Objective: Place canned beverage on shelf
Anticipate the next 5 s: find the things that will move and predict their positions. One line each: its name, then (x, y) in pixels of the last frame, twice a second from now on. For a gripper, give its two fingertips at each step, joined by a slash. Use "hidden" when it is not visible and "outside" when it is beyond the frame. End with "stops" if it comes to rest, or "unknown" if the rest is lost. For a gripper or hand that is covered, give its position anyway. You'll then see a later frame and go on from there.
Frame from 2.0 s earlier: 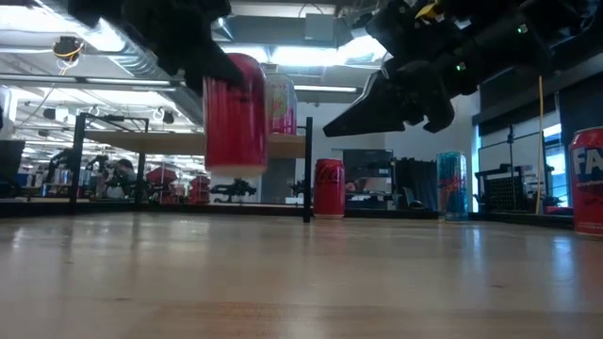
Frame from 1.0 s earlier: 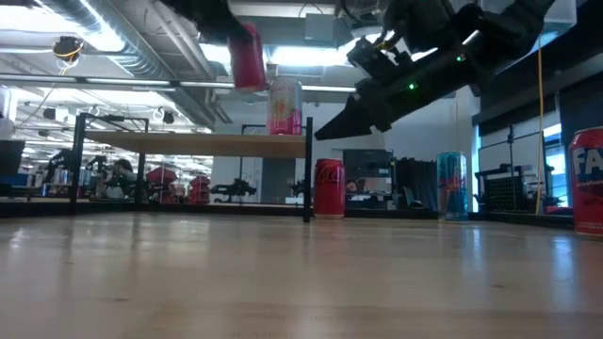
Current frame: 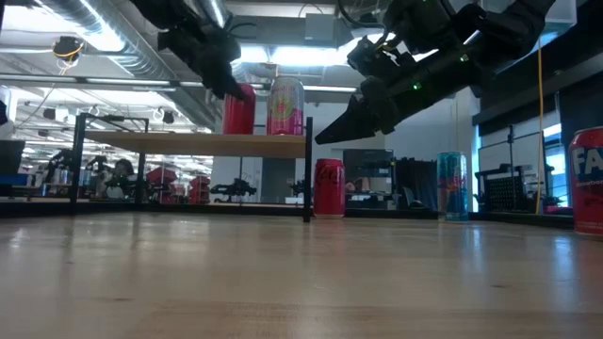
robot's left gripper: (250, 103)/(247, 96) (252, 104)/(249, 96) (251, 100)/(248, 90) (253, 46)/(247, 30) (257, 46)/(247, 24) (233, 60)/(220, 36) (232, 54)/(216, 24) (233, 50)/(216, 21) (234, 49)/(216, 20) (235, 44)/(218, 15) (235, 44)/(218, 15)
robot's right gripper: (317, 141)/(317, 141) (317, 141)/(317, 141) (317, 142)/(317, 142) (321, 139)/(321, 139) (347, 124)/(347, 124) (346, 127)/(350, 127) (338, 124)/(353, 128) (317, 145)/(332, 147) (315, 167)/(331, 168) (319, 166)/(329, 166) (324, 159)/(332, 156)

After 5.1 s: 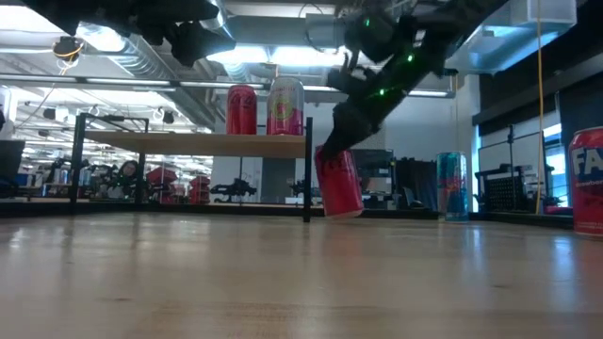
red Coca-Cola can: (338, 181) (304, 167) (270, 165) (272, 176) (272, 176) (272, 176) (268, 175) (256, 172) (245, 169) stops
robot's left gripper: (235, 45)/(218, 15) (230, 68)/(219, 42) (218, 121)/(219, 108) (221, 119)/(221, 104) (250, 113)/(250, 95) (277, 128)/(284, 117) (279, 136)/(286, 126) (283, 149)/(286, 142) (269, 142)/(247, 128) (268, 141)/(244, 123) (251, 131)/(231, 98)
robot's right gripper: (322, 155)/(330, 152) (281, 111)/(290, 116) (256, 128)/(268, 132) (250, 118)/(266, 124) (318, 90)/(322, 96) (345, 98)/(351, 103) stops

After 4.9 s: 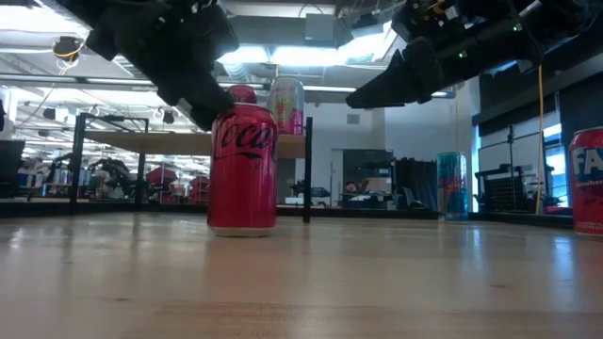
red Coca-Cola can: (243, 169) (243, 169) (243, 169) (243, 169) (236, 115) (239, 51) (238, 76) (236, 102) stops
robot's left gripper: (249, 136)/(229, 107) (253, 105)/(244, 77) (255, 117)/(250, 92) (251, 154)/(238, 143) (243, 100)/(230, 90) (240, 44)/(236, 32) (241, 70)/(237, 59) (239, 96)/(236, 89) (242, 99)/(240, 90) (243, 94)/(241, 85) (251, 43)/(249, 28)
robot's right gripper: (347, 102)/(351, 106) (347, 101)/(351, 106) (347, 102)/(351, 106) (347, 102)/(351, 106) (347, 102)/(351, 106) (342, 107)/(347, 112) (340, 110)/(346, 114) (338, 112)/(346, 116) stops

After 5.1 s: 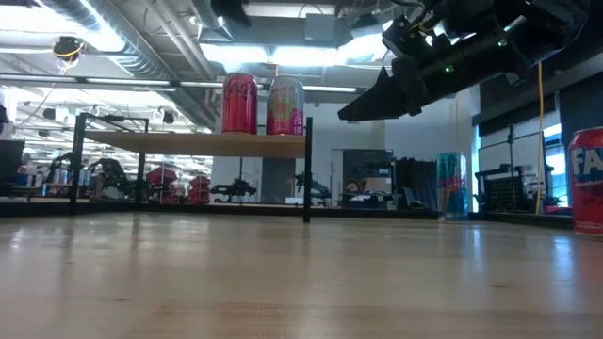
red strawberry Fanta can: hidden hidden hidden hidden hidden hidden hidden hidden (47, 119) (108, 137) (102, 163)
robot's left gripper: (251, 24)/(248, 3) (210, 48)/(199, 15) (177, 75)/(173, 41) (75, 76)/(73, 40) outside outside outside outside (81, 104)/(42, 89) (130, 121)/(88, 108) (134, 148)/(72, 135)
robot's right gripper: (339, 116)/(347, 119) (339, 115)/(346, 118) (346, 108)/(342, 118) (343, 80)/(336, 94) (331, 43)/(329, 64) (328, 21)/(323, 49) (329, 18)/(323, 50) (329, 18)/(323, 50) (330, 26)/(324, 58) (327, 56)/(320, 85) (330, 63)/(319, 86)

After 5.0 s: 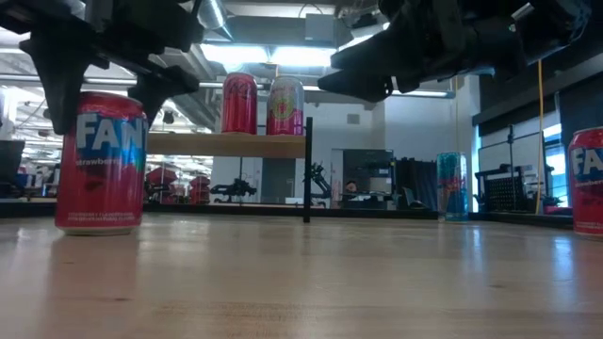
red strawberry Fanta can: (102, 163) (102, 163) (102, 163) (102, 163) (102, 163) (100, 163) (112, 146) (145, 104) (169, 81) (176, 88) (185, 97)
robot's left gripper: (132, 149)/(73, 137) (125, 140)/(58, 120) (152, 90)/(142, 66) (123, 96)/(120, 89) (122, 103)/(116, 90) (121, 120)/(112, 108) (113, 152)/(99, 144) (141, 111)/(122, 105) (183, 68)/(175, 61) (181, 83)/(175, 76) (206, 88)/(209, 80)
robot's right gripper: (330, 63)/(319, 86) (329, 61)/(318, 81) (330, 63)/(318, 82) (330, 62)/(318, 82) (330, 62)/(318, 82) (329, 60)/(318, 82) (330, 62)/(318, 83) (329, 61)/(318, 83) (330, 63)/(319, 87) (331, 68)/(321, 92) (331, 76)/(322, 98)

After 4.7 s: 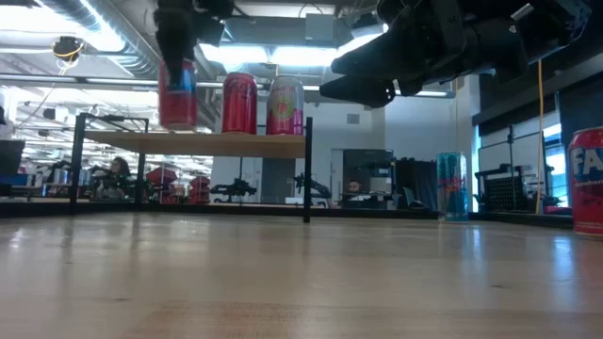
red strawberry Fanta can: (177, 95) (190, 99) (200, 102) (196, 105) stops
robot's left gripper: (181, 89)/(179, 82) (202, 97)/(206, 90) (200, 99)/(204, 93) (199, 100)/(203, 96) (194, 108)/(196, 104) (194, 108)/(196, 103) (198, 93)/(198, 91) (215, 62)/(219, 62) (222, 12)/outside (201, 58)/(194, 30) (205, 61)/(168, 5)
robot's right gripper: (331, 68)/(321, 93) (333, 82)/(324, 103) (332, 84)/(324, 103) (334, 84)/(324, 103) (336, 89)/(324, 105) (338, 88)/(324, 104) (337, 86)/(324, 103) (337, 86)/(324, 102) (348, 60)/(336, 81) (457, 60)/(448, 80) (548, 97)/(556, 99)

